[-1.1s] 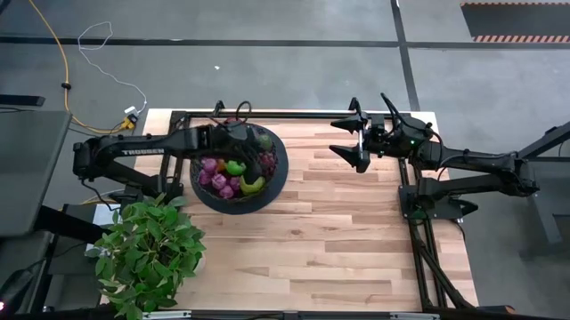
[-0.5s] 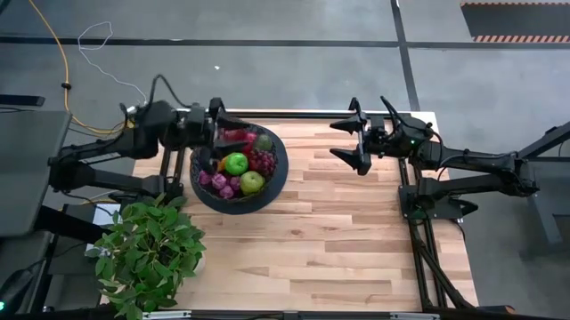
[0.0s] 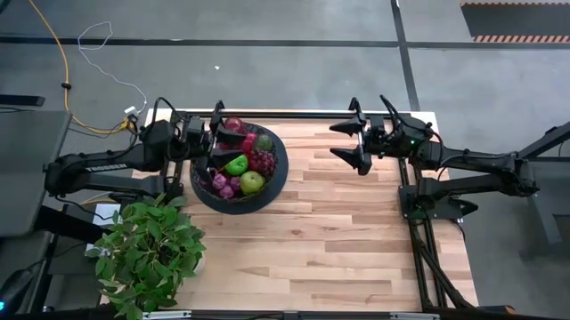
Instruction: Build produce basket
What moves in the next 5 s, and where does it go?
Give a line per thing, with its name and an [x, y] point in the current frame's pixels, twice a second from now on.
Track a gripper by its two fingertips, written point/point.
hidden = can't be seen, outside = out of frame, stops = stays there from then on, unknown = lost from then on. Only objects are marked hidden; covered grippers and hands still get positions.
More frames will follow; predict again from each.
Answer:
robot's left gripper: [246, 138]/[243, 152] [246, 138]/[243, 152] [246, 152]/[246, 153] [234, 159]/[234, 159] [215, 173]/[215, 173] [213, 176]/[213, 176] [223, 178]/[223, 178] stops
robot's right gripper: [330, 149]/[329, 128] [329, 146]/[329, 145] [329, 146]/[329, 146] [329, 148]/[329, 148] [329, 151]/[329, 151] [329, 152]/[329, 152] [329, 153]/[329, 153] [329, 155]/[329, 155] [351, 170]/[351, 170] [364, 177]/[364, 177] [359, 185]/[359, 185]

